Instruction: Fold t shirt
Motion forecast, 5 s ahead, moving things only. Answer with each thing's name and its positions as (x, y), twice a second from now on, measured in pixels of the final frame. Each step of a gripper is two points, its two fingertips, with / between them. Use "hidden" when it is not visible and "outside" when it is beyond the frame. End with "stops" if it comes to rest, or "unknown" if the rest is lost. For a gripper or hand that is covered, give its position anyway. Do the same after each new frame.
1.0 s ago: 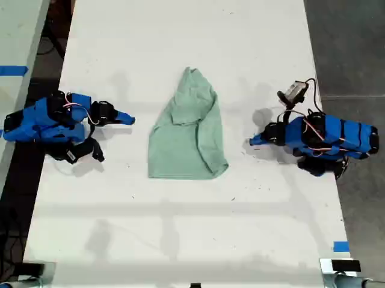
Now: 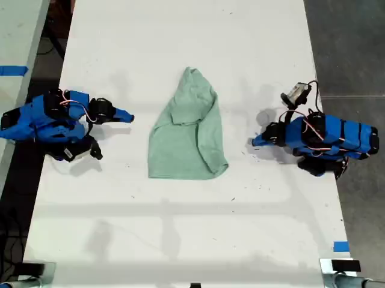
robot's left gripper: (133, 120)/(133, 120) (139, 144)/(150, 145) (146, 152)/(155, 153) (148, 146)/(148, 146) (174, 137)/(174, 137) (186, 124)/(190, 124) (134, 99)/(134, 99) (137, 122)/(137, 122) stops

